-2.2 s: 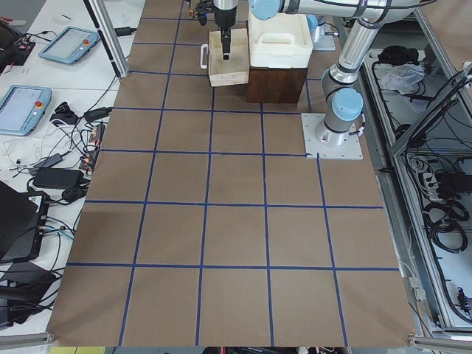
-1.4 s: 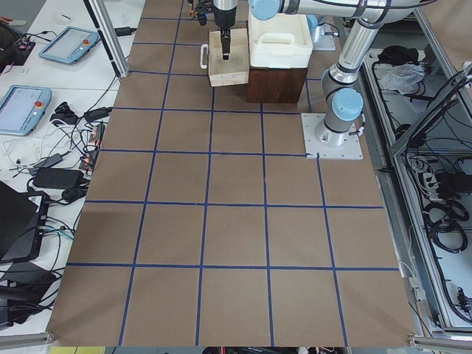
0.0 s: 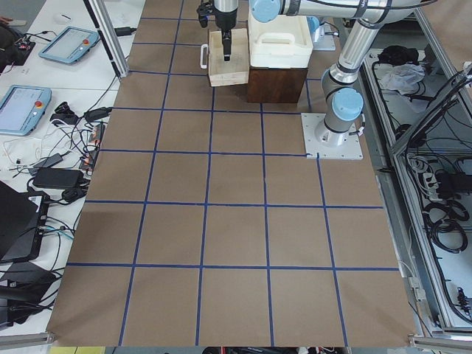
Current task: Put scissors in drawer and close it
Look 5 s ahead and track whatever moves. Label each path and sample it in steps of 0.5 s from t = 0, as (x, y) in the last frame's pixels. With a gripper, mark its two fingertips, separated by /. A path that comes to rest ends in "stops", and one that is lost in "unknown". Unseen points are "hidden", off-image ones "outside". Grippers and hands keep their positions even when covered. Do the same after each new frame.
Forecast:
orange-handled scissors: hidden hidden hidden hidden (228, 49) (228, 52) (228, 56) (228, 60) stops
left gripper: outside outside outside (220, 26)/(224, 26) (223, 41)/(227, 41) (224, 49)/(228, 49) (224, 52)/(228, 52) (224, 55)/(229, 55) (220, 51)/(232, 51) (215, 44)/(235, 43) outside
right gripper: (227, 61)/(227, 59) (227, 61)/(227, 59) (227, 62)/(227, 60) (226, 62)/(226, 60) (226, 62)/(226, 60) (226, 62)/(226, 60) (226, 63)/(226, 61) (226, 63)/(226, 61) (226, 63)/(226, 61) (224, 64)/(224, 62) (216, 66)/(216, 64)

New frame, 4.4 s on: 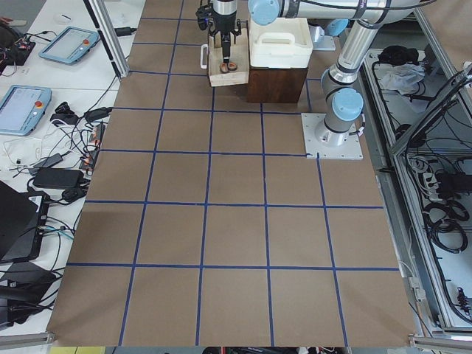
right gripper: (226, 63)/(226, 61) (218, 66)/(218, 63) (210, 68)/(210, 65) (200, 66)/(200, 64) (193, 64)/(193, 62) (190, 66)/(190, 64) (190, 72)/(190, 70) (192, 76)/(192, 74) (195, 78)/(195, 75) (198, 77)/(198, 75) (200, 75)/(200, 73)

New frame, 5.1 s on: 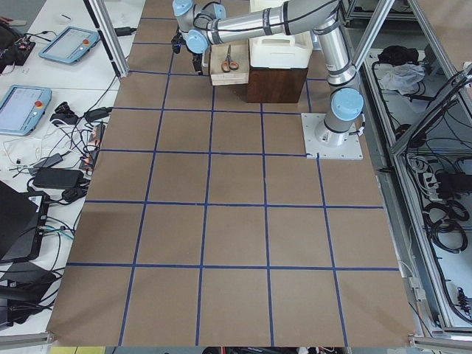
orange-handled scissors: (229, 62) (230, 62) (231, 61) (232, 61) (233, 61) (233, 61) (234, 61) (236, 61) (237, 61) (240, 61) (242, 61)
wooden drawer with white handle: (230, 56) (231, 56) (232, 56) (233, 55) (234, 55) (234, 55) (235, 55) (237, 55) (239, 55) (241, 55) (244, 55)
right gripper: (201, 74)/(201, 72) (201, 74)/(201, 72) (201, 73)/(201, 71) (201, 72)/(201, 70) (203, 73)/(203, 71) (204, 73)/(204, 71) (206, 74)/(206, 72) (209, 73)/(209, 71) (211, 73)/(211, 71) (213, 73)/(213, 71) (217, 72)/(217, 70)

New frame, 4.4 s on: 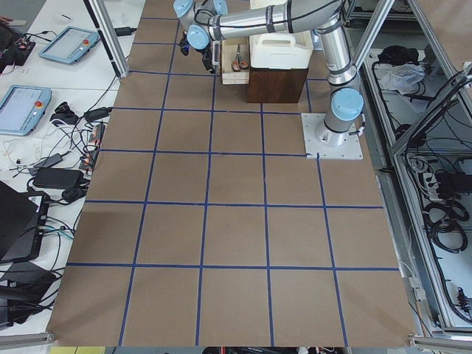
orange-handled scissors: (239, 61) (242, 61) (244, 61) (247, 61) (249, 61) hidden hidden hidden hidden hidden hidden
wooden drawer with white handle: (240, 55) (243, 55) (246, 55) (249, 55) (252, 55) (255, 55) (259, 55) (261, 54) (264, 54) stops
right gripper: (212, 73)/(212, 71) (216, 72)/(216, 70) (219, 72)/(219, 70) (223, 71)/(223, 69) (227, 70)/(227, 68) (231, 69)/(231, 67) (234, 69)/(234, 67) (238, 69)/(238, 67) (241, 68)/(241, 66) (241, 68)/(241, 66) (237, 68)/(237, 66)

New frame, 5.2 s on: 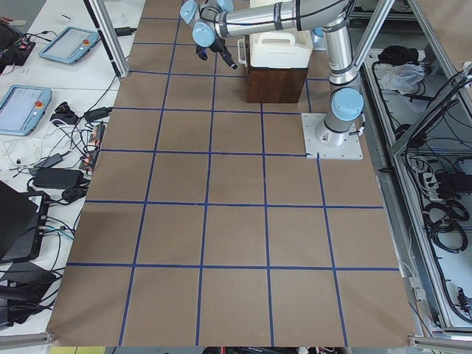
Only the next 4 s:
right gripper: (235, 69)/(235, 66) (222, 61)/(222, 59) (208, 54)/(208, 52) (198, 50)/(198, 48) (198, 56)/(198, 54) (199, 62)/(199, 59) (201, 66)/(201, 63) (204, 66)/(204, 63) (207, 66)/(207, 63)

